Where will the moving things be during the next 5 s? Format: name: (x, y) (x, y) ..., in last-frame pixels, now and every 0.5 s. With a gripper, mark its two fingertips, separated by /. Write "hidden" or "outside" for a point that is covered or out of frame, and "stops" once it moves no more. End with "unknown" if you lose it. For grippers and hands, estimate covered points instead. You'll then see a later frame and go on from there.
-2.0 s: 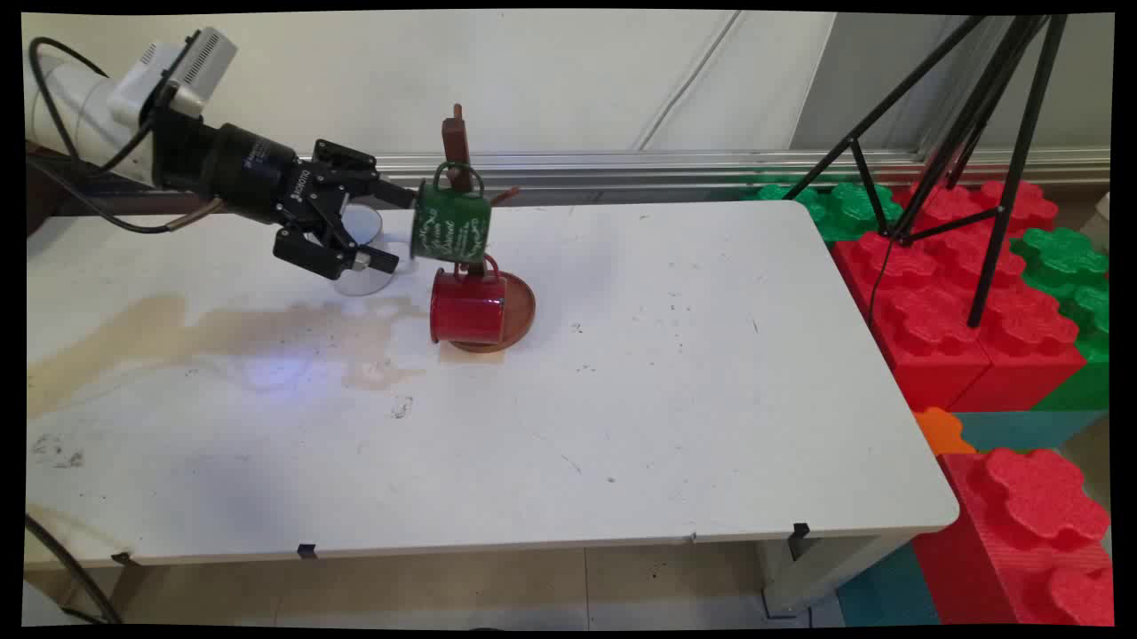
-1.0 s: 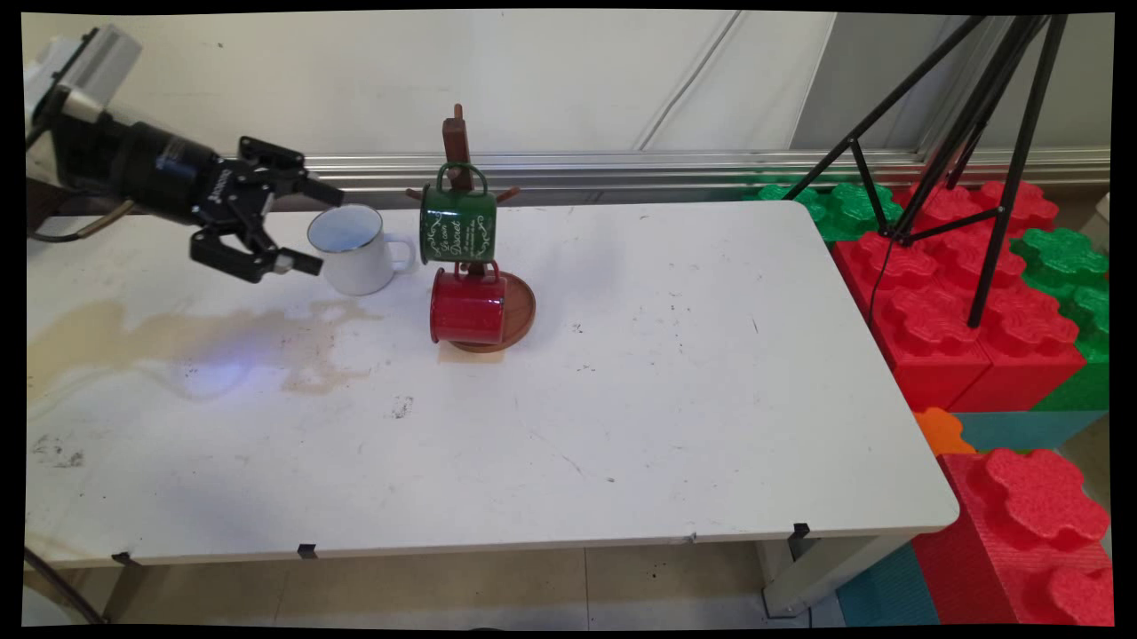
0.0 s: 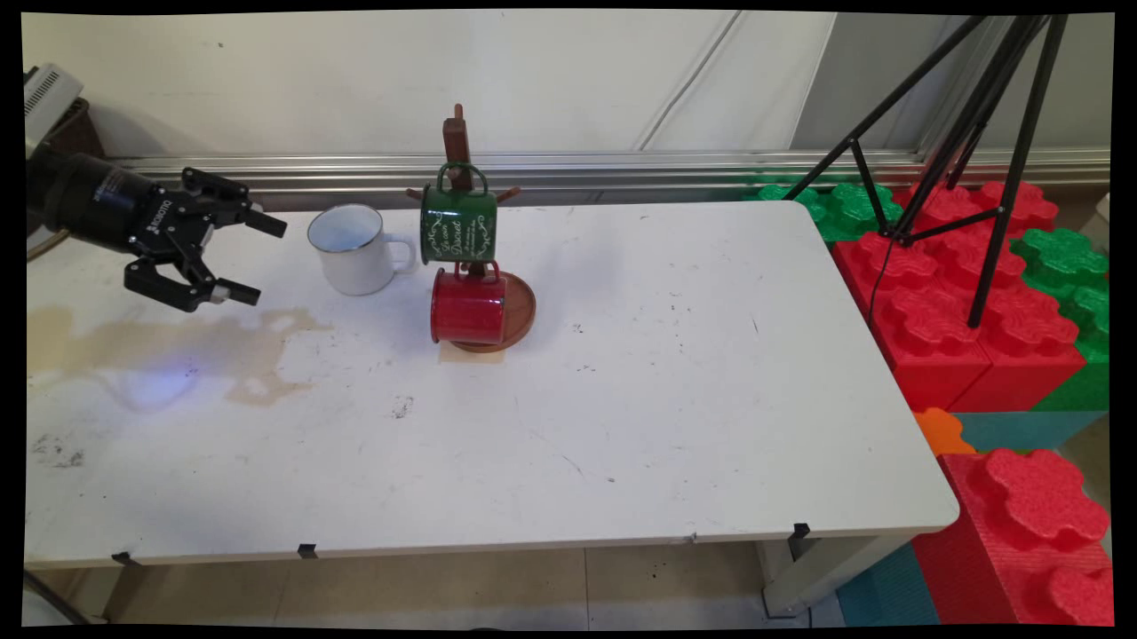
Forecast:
black two-finger gripper: (284, 229)/(258, 298) (288, 234)/(262, 301) (322, 250)/(297, 316) (356, 271)/(333, 333) (386, 288)/(366, 346) (410, 298)/(394, 353) (435, 298)/(419, 345) (455, 297)/(444, 339) (464, 300)/(458, 339) (468, 303)/(463, 342) (472, 308)/(469, 342)

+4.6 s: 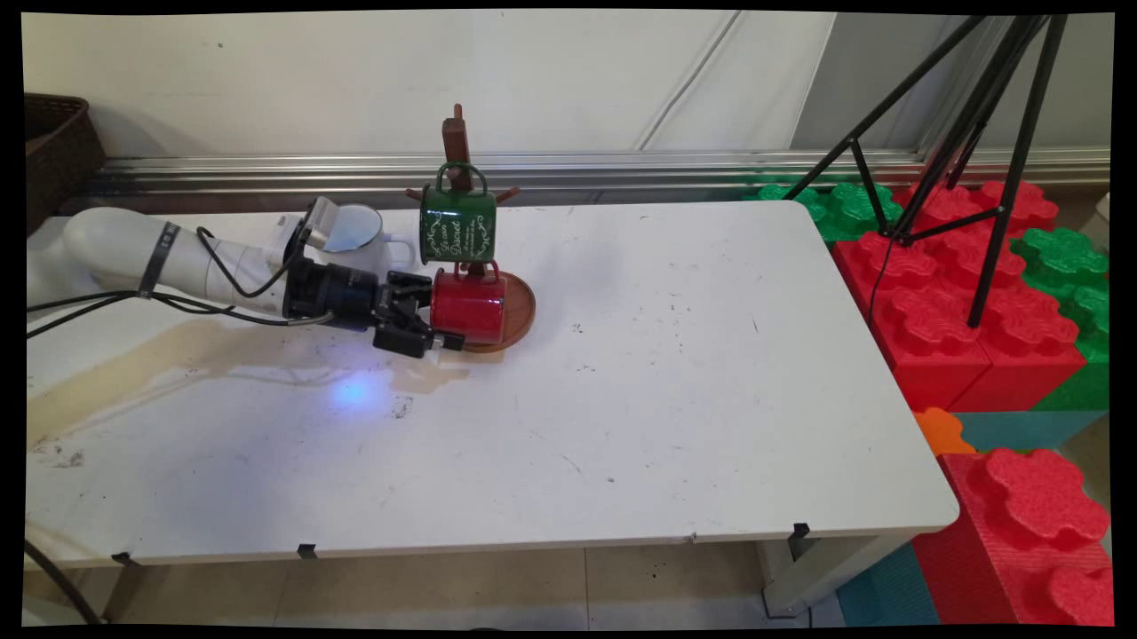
red enamel mug: (467, 305) (467, 305) (468, 305) (469, 306) (467, 307) (463, 310) (456, 317) (436, 334) (403, 346) (360, 339) (318, 328)
black two-finger gripper: (469, 304)/(464, 343) (473, 310)/(470, 342) (477, 318)/(476, 339) (479, 329)/(479, 336) (478, 330)/(476, 337) (473, 335)/(472, 342) (464, 344)/(462, 352) (443, 364)/(439, 373) (406, 375)/(402, 384) (361, 372)/(357, 381) (320, 363)/(316, 372)

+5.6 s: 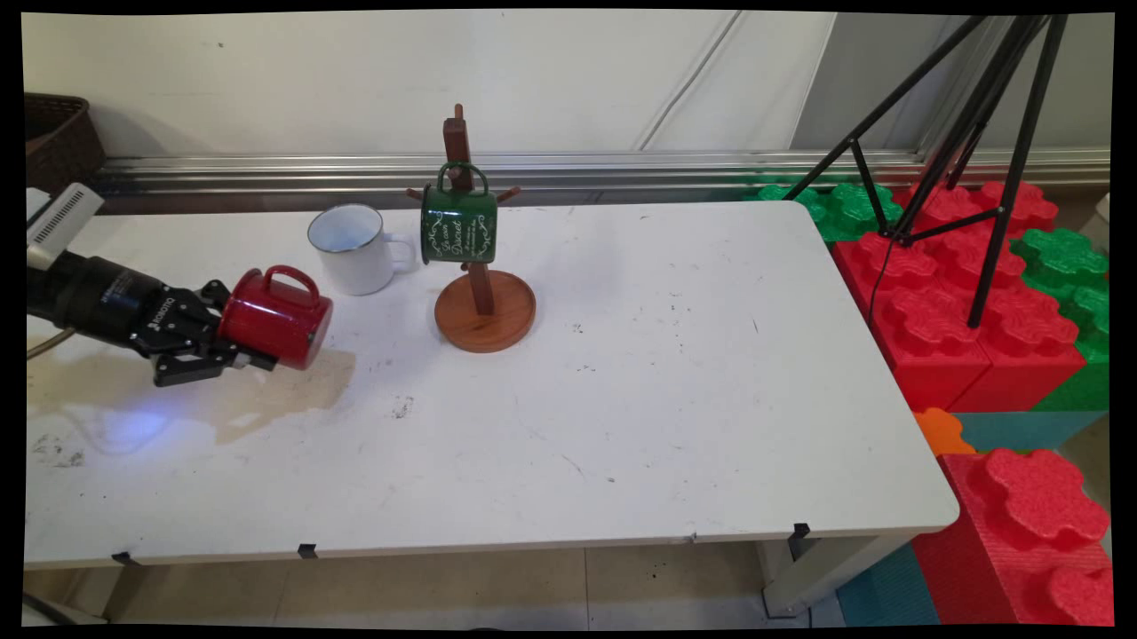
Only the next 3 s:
red enamel mug: (275, 319) (265, 329) (255, 339) (246, 347) (242, 354) stops
black two-finger gripper: (277, 355)/(274, 364) (265, 363)/(261, 372) (253, 372)/(249, 380) (242, 379)/(238, 388) (237, 386)/(233, 394) stops

